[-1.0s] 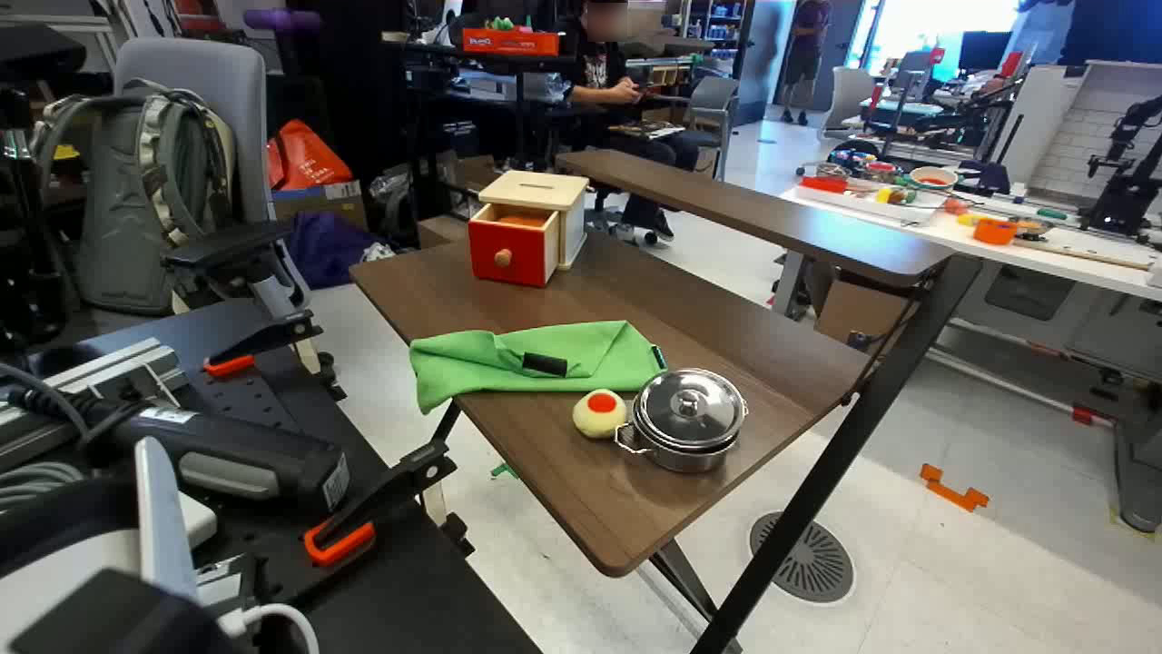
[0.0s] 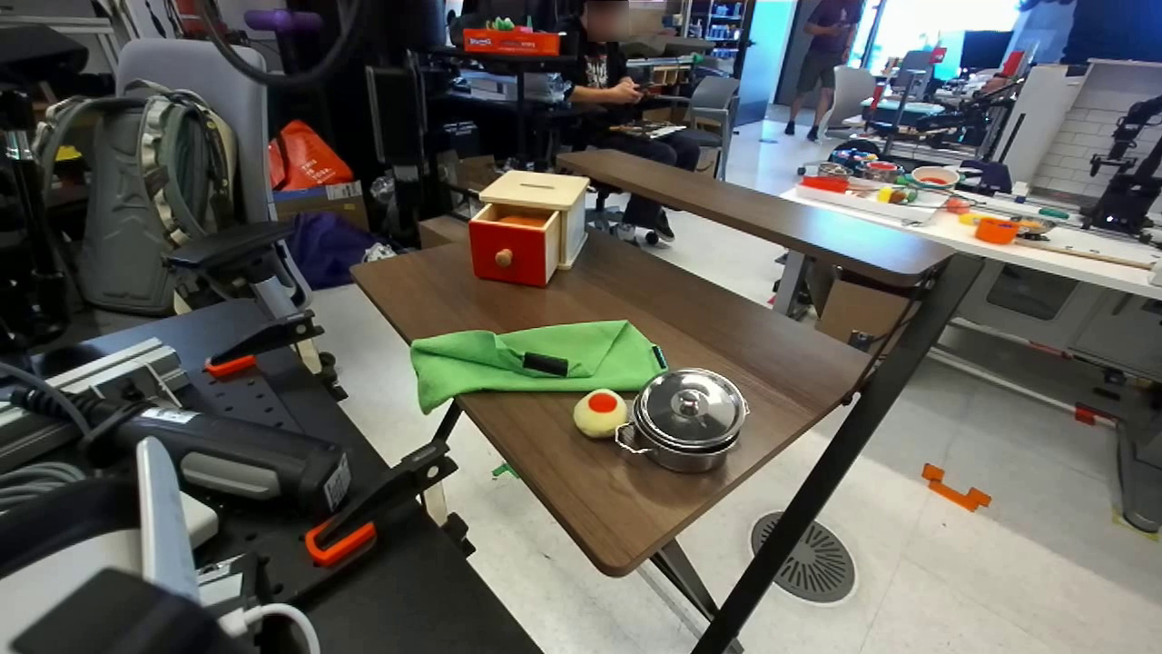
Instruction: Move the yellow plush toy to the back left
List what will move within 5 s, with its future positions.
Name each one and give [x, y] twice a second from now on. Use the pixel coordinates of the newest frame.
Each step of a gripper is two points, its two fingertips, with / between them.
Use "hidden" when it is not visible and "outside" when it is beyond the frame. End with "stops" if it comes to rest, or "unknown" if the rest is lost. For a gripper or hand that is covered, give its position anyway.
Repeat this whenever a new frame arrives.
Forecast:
yellow plush toy: [599, 414] [599, 414] [599, 414] [599, 414] [600, 410] [603, 393] [596, 316] [587, 219] [597, 180] [608, 228] [615, 275]
gripper: [412, 204]/[413, 175] [492, 306]/[500, 260] [555, 364]/[570, 309] [580, 417]/[596, 359] [596, 425]/[608, 373] [600, 416]/[605, 395] [595, 351]/[597, 341] [591, 221]/[592, 212] [598, 187]/[599, 178] [608, 249]/[609, 241] [615, 292]/[616, 284]

